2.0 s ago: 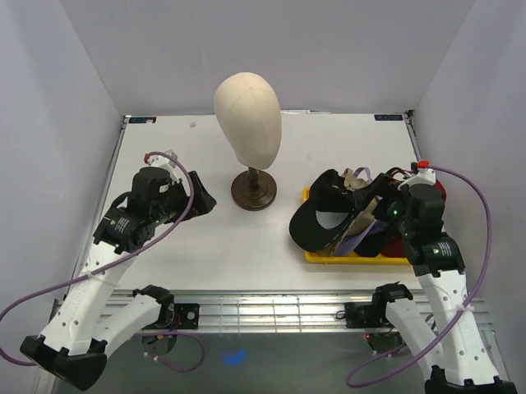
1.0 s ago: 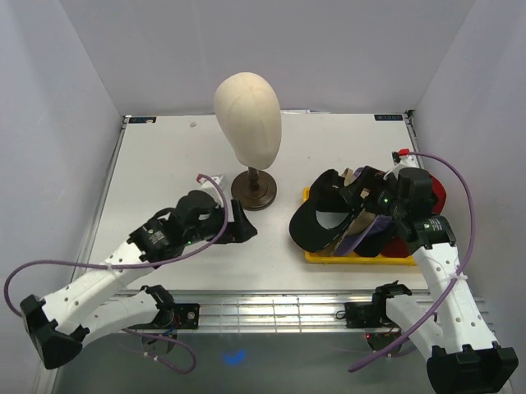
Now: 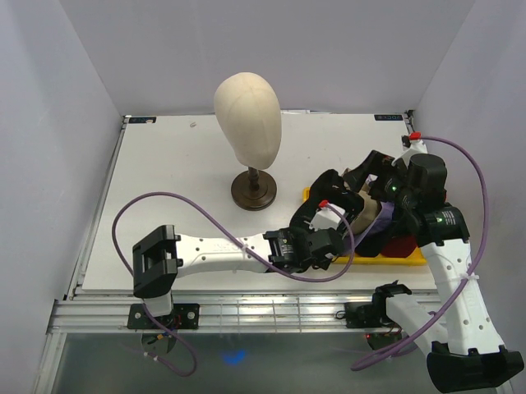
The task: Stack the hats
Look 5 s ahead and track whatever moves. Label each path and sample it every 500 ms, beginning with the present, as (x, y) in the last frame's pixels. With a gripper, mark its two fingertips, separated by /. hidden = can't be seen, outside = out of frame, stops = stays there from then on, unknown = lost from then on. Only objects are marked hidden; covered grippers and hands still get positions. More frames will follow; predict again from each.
black cap with gold R: (325, 211) (325, 209) (323, 197) (319, 168) (304, 116) (289, 63) (238, 56) (238, 73) (246, 94) (248, 109) (249, 120)
robot's left gripper: (308, 242)/(327, 252) (311, 239)/(324, 247) (319, 239)/(319, 239) (311, 199)/(311, 199) (306, 159)/(306, 159) (290, 102)/(290, 102) (242, 98)/(242, 98) (243, 112)/(243, 112) (247, 131)/(247, 131) (246, 148)/(246, 148) (246, 159)/(246, 159)
robot's right gripper: (345, 175)/(369, 183) (345, 175)/(369, 182) (346, 173)/(370, 181) (348, 157)/(371, 165) (351, 144)/(371, 156) (342, 134)/(357, 150) (337, 132)/(349, 148) (334, 136)/(345, 151) (329, 140)/(341, 155) (322, 142)/(335, 157) (311, 143)/(326, 157)

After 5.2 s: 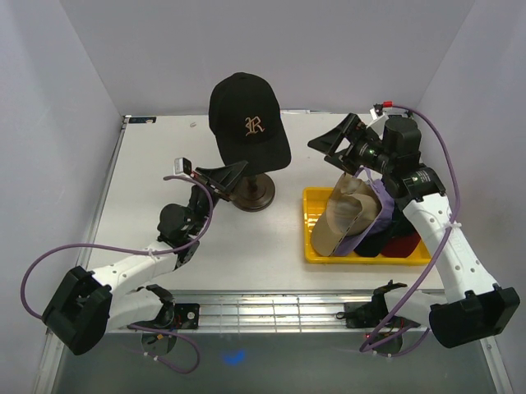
robot's left gripper: (247, 162)/(246, 161) (252, 174)/(248, 167) (249, 176)/(246, 169) (241, 170)/(239, 163) (235, 170)/(234, 162) (234, 168)/(236, 159) (232, 173)/(235, 164) (230, 176)/(236, 168) (216, 170)/(226, 161) (250, 140)/(263, 141) (316, 198)/(332, 206)
robot's right gripper: (309, 143)/(324, 156) (306, 144)/(322, 157) (301, 145)/(317, 158) (296, 147)/(312, 158) (295, 151)/(310, 161) (296, 151)/(311, 160) (295, 153)/(311, 163) (296, 155)/(312, 164) (300, 156)/(316, 165) (330, 156)/(350, 164) (381, 146)/(402, 158)

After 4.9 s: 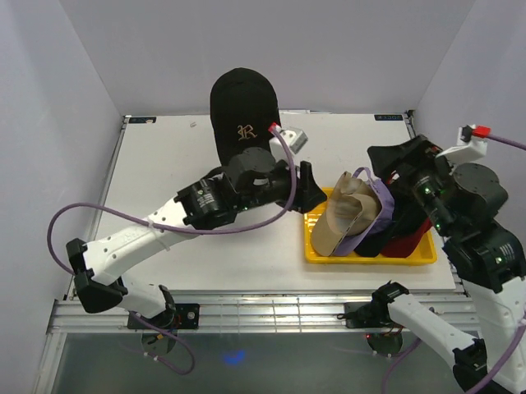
tan cap with black R: (345, 213) (346, 213) (347, 211) (348, 209) (345, 180) (340, 147) (315, 53) (243, 7) (236, 26) (240, 39) (243, 51)
robot's left gripper: (310, 188)/(326, 195) (327, 239)/(342, 248) (330, 243)/(343, 252) (334, 244)/(334, 244) (337, 218)/(337, 218) (323, 179)/(323, 179) (314, 78)/(314, 78) (236, 36)/(236, 36) (229, 61)/(229, 61) (232, 78)/(232, 78) (233, 90)/(233, 90)
robot's right gripper: (370, 147)/(392, 159) (398, 144)/(419, 158) (395, 145)/(417, 158) (392, 145)/(413, 158) (384, 144)/(406, 156) (382, 140)/(401, 151) (391, 139)/(406, 151) (370, 143)/(386, 155) (329, 122)/(343, 134) (297, 81)/(304, 99) (283, 73)/(286, 93)

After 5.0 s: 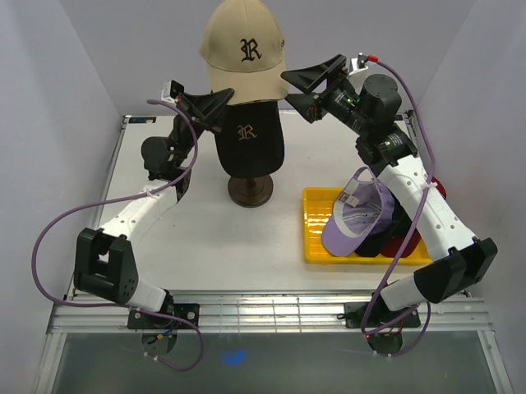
tan cap with black R: (243, 51) (240, 57) (238, 70) (239, 81) (240, 92) (241, 105) (244, 115) stops
robot's left gripper: (233, 90)/(233, 90) (230, 98)/(230, 98) (226, 111)/(226, 111) (225, 121)/(225, 121) (225, 130)/(225, 130) (225, 142)/(225, 142) (227, 154)/(227, 154) (230, 159)/(230, 159) (229, 152)/(229, 152) (230, 155)/(230, 155) (231, 157)/(231, 157)
robot's right gripper: (283, 73)/(286, 94) (275, 77)/(276, 89) (273, 93)/(273, 98) (273, 106)/(273, 110) (273, 115)/(274, 118) (274, 128)/(275, 131) (274, 139)/(275, 141) (277, 145)/(278, 147) (283, 142)/(287, 153) (283, 141)/(288, 152) (277, 137)/(284, 150)

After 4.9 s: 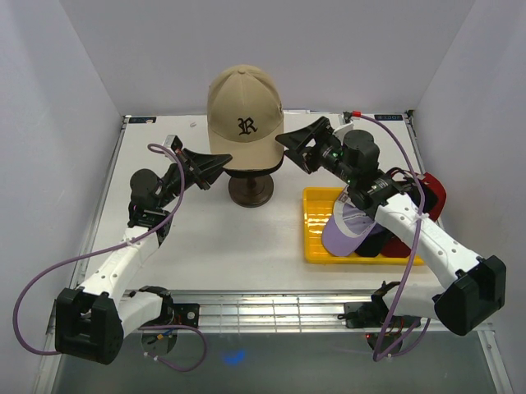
robot's left gripper: (231, 156)/(231, 156) (231, 156)/(231, 156) (233, 157)/(233, 157) (233, 167)/(233, 160) (228, 170)/(230, 160) (224, 177)/(228, 163) (225, 172)/(226, 166) (216, 169)/(222, 157) (194, 149)/(205, 141) (285, 149)/(301, 153) (333, 214)/(347, 221)
robot's right gripper: (277, 137)/(285, 151) (276, 140)/(282, 149) (276, 141)/(281, 149) (278, 145)/(280, 149) (277, 146)/(280, 150) (276, 147)/(279, 150) (276, 147)/(279, 150) (273, 139)/(281, 150) (298, 140)/(311, 153) (368, 164)/(382, 176) (391, 155)/(407, 170)

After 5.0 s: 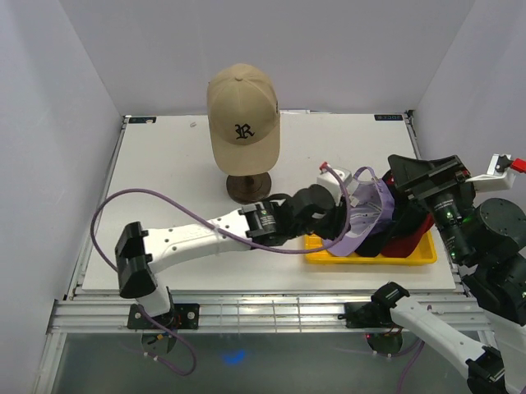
purple LA cap: (359, 213) (359, 213) (360, 212) (364, 211) (371, 193) (372, 132) (334, 72) (293, 56) (256, 41) (263, 47) (258, 53)
robot's left gripper: (335, 219)/(349, 226) (353, 246)/(366, 255) (350, 243)/(361, 251) (362, 242)/(362, 242) (358, 215)/(358, 215) (351, 151)/(351, 151) (316, 89)/(316, 89) (268, 67)/(268, 67) (233, 66)/(233, 66) (231, 75)/(231, 75) (225, 86)/(225, 86)
robot's right gripper: (391, 155)/(407, 169) (378, 148)/(397, 162) (377, 150)/(396, 163) (375, 146)/(393, 159) (382, 133)/(398, 146) (368, 116)/(379, 127) (351, 126)/(360, 139) (326, 95)/(339, 113) (323, 62)/(317, 85) (298, 63)/(291, 86) (285, 84)/(282, 92)

